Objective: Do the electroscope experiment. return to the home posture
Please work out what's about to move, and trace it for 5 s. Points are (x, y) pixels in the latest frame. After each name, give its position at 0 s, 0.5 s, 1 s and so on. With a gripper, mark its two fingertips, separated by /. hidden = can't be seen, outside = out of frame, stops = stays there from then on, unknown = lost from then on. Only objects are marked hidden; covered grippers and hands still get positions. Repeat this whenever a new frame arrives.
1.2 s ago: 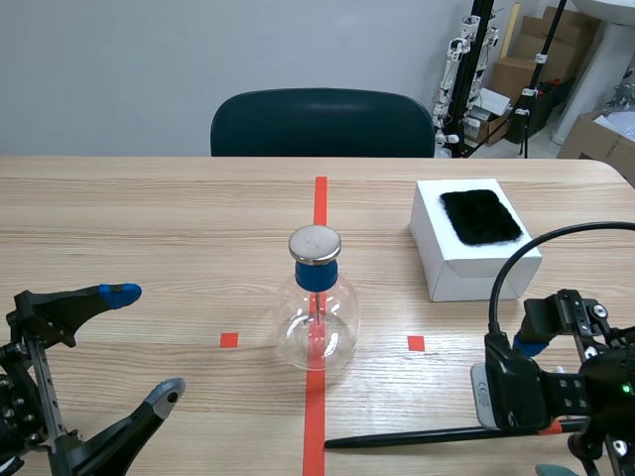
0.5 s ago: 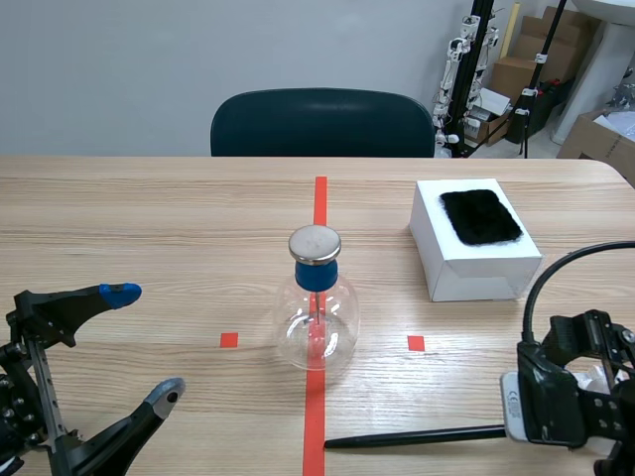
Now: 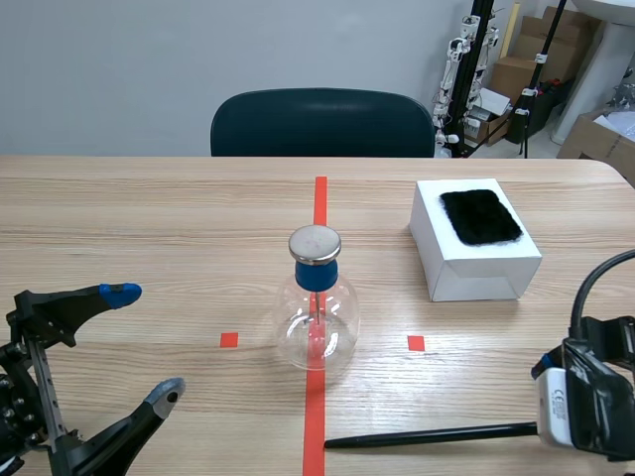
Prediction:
robot's left gripper: (139, 299)/(176, 380) (139, 299)/(176, 380) (105, 317)/(145, 401) (52, 326)/(98, 444) (33, 369)/outside outside (8, 341)/(93, 463) (40, 311)/(122, 428) (48, 310)/(128, 426) stops
robot's right gripper: outside/(539, 379) (536, 461)/(571, 336) (572, 437)/outside (530, 421)/(589, 279) (505, 427)/(569, 293) (505, 420)/(571, 289) (508, 402)/(579, 278) (509, 403)/(581, 281) (520, 390)/(598, 280) stops

